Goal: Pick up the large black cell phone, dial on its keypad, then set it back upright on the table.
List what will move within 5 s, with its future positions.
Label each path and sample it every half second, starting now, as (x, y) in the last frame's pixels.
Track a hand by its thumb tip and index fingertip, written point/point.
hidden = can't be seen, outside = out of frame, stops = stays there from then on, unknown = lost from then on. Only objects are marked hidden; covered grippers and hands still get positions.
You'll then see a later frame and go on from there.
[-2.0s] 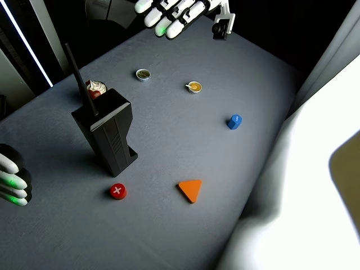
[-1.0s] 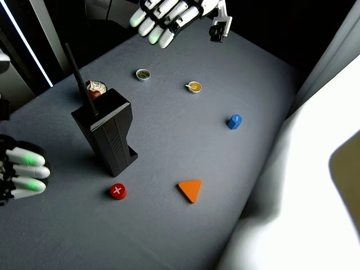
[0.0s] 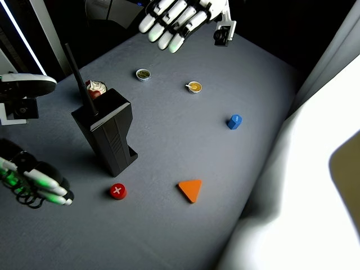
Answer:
large black cell phone: (107, 128) (107, 128) (107, 128) (107, 128) (107, 127) (109, 127) (114, 122) (117, 111) (115, 95) (113, 83) (115, 70)
left robot hand: (56, 85)/(59, 182) (75, 90)/(84, 176) (91, 88)/(106, 169) (101, 85)/(120, 163) (110, 82)/(132, 157) (115, 82)/(139, 153) (118, 87)/(139, 122) (118, 78)/(140, 96) (109, 55)/(138, 65) (98, 32)/(129, 36) (92, 9)/(122, 10)
right robot hand: (177, 16)/(141, 31) (177, 17)/(140, 33) (179, 18)/(141, 34) (179, 20)/(142, 37) (180, 24)/(143, 41) (181, 24)/(144, 42) (181, 25)/(145, 44) (180, 27)/(144, 45) (171, 38)/(141, 42) (167, 52)/(144, 42) (179, 55)/(157, 50)

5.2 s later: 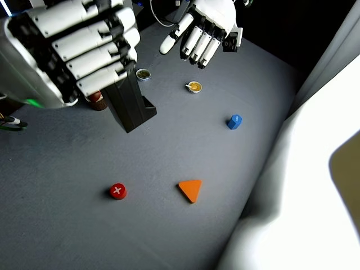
large black cell phone: (115, 65) (118, 56) (115, 58) (112, 59) (114, 59) (114, 58) (109, 60) (112, 67) (117, 75) (121, 85) (124, 97)
left robot hand: (90, 0)/(120, 0) (92, 0)/(123, 0) (91, 0)/(122, 0) (90, 0)/(122, 0) (92, 0)/(124, 0) (93, 0)/(125, 0) (88, 0)/(120, 0) (93, 7)/(125, 1) (101, 16)/(133, 6) (111, 32)/(141, 27) (122, 51)/(149, 53)
right robot hand: (183, 57)/(162, 53) (183, 62)/(161, 59) (174, 68)/(150, 65) (164, 75)/(138, 70) (181, 73)/(161, 71) (187, 72)/(169, 69) (159, 72)/(135, 65) (165, 64)/(144, 54) (172, 50)/(159, 49) (147, 28)/(153, 65) (135, 13)/(156, 70)

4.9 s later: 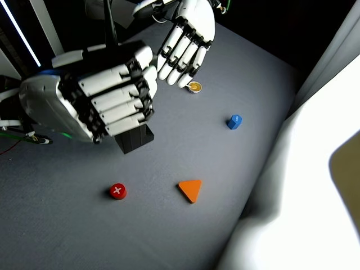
large black cell phone: (124, 94) (123, 106) (123, 114) (123, 120) (123, 122) (123, 122) (123, 122) (123, 122) (125, 123) stops
left robot hand: (120, 47)/(148, 48) (124, 65)/(149, 71) (125, 77)/(148, 85) (125, 85)/(147, 93) (125, 89)/(147, 96) (125, 89)/(146, 97) (124, 89)/(146, 97) (125, 88)/(144, 96) (123, 85)/(150, 100) (119, 82)/(156, 104) (113, 78)/(157, 106)
right robot hand: (134, 15)/(156, 70) (138, 7)/(154, 70) (141, 4)/(152, 70) (147, 9)/(157, 76) (151, 6)/(160, 76) (155, 2)/(161, 74) (150, 9)/(155, 76) (144, 17)/(150, 78) stops

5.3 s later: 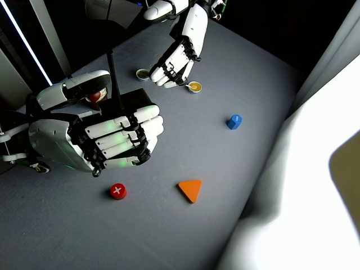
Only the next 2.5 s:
large black cell phone: (125, 124) (122, 118) stops
left robot hand: (109, 76)/(157, 107) (100, 63)/(158, 107) (83, 48)/(154, 124) (69, 40)/(152, 131) (44, 17)/(138, 113) (27, 0)/(128, 100)

